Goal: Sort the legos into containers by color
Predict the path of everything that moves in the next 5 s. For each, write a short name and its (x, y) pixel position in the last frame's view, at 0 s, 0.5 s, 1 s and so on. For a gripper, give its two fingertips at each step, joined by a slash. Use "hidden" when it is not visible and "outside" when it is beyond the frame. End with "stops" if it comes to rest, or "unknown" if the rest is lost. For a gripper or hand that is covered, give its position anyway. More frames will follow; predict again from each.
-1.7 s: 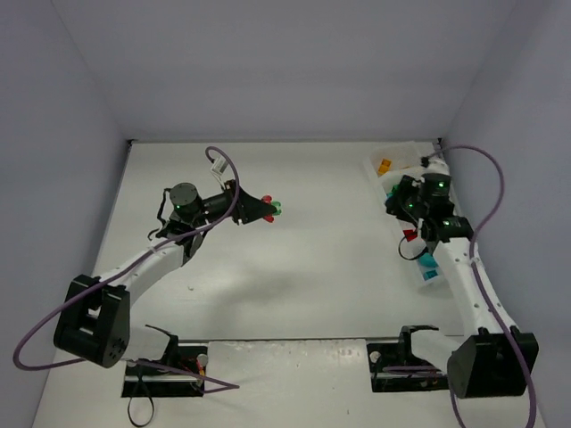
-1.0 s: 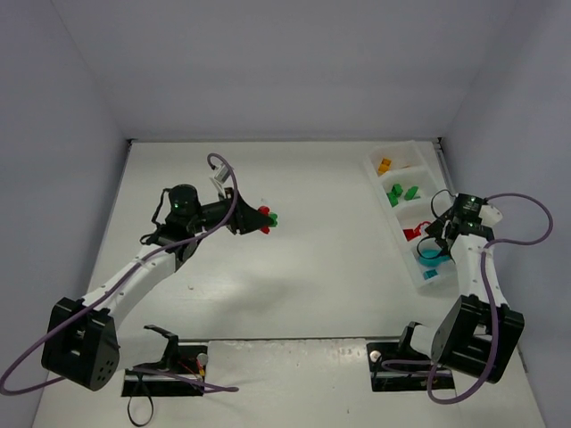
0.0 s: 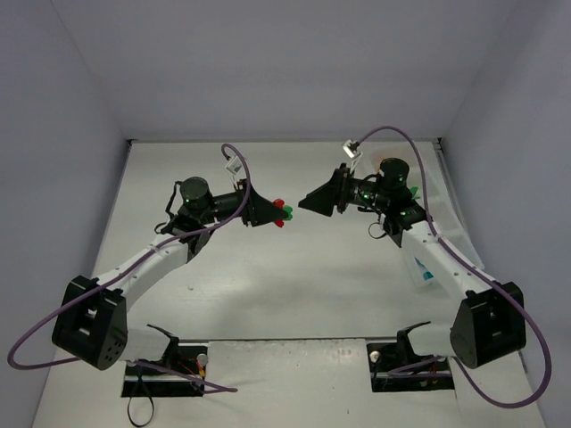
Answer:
robot's right gripper: (299, 205)/(305, 199) (289, 213)/(293, 203) (292, 213)/(297, 197) (288, 211)/(291, 201) (282, 213)/(285, 199) (281, 215)/(283, 200) (283, 218)/(285, 205) (284, 221)/(286, 207) stops

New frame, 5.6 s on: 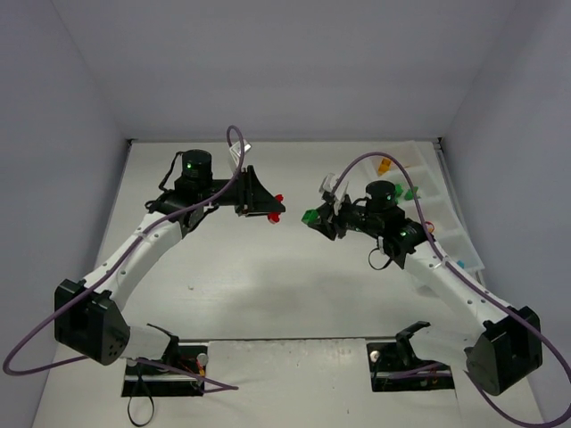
red flower-shaped lego: (276, 209) (274, 212) (273, 216) (271, 215) (267, 201) (265, 188) (267, 186) (273, 185) (308, 186) hidden (421, 226)
green lego: (310, 218) (343, 207) (376, 197) (400, 189) hidden (400, 189) stops
robot's left gripper: (282, 211)/(285, 209) (281, 215)/(284, 213) (280, 218)/(282, 217) (278, 219)/(281, 218) (270, 198)/(274, 195) (269, 188)/(273, 184) (272, 186)/(275, 182) (274, 186)/(278, 182) (234, 199)/(253, 186) (209, 215)/(235, 209) (196, 224)/(224, 219)
robot's right gripper: (308, 223)/(311, 215) (376, 178)/(384, 176) (399, 175)/(406, 176) (391, 168)/(408, 171) (301, 195)/(312, 189) (273, 205)/(284, 198) (265, 197)/(275, 191) (265, 194)/(269, 191) (312, 193)/(317, 191) (425, 202)/(430, 205) (418, 208)/(434, 219)

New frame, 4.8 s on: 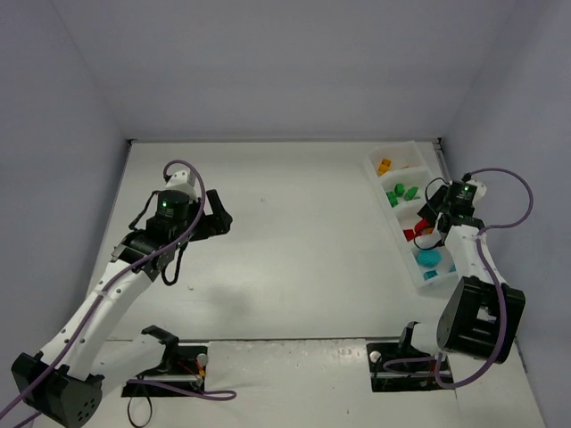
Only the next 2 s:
robot's left gripper: (202, 223)/(229, 218) (188, 225)/(217, 221) (165, 218)/(197, 213) (132, 236)/(166, 226) (124, 255)/(157, 241)
robot's right gripper: (423, 211)/(433, 219) (414, 185)/(442, 198) (383, 198)/(417, 185) (357, 251)/(380, 222) (363, 256)/(388, 232)

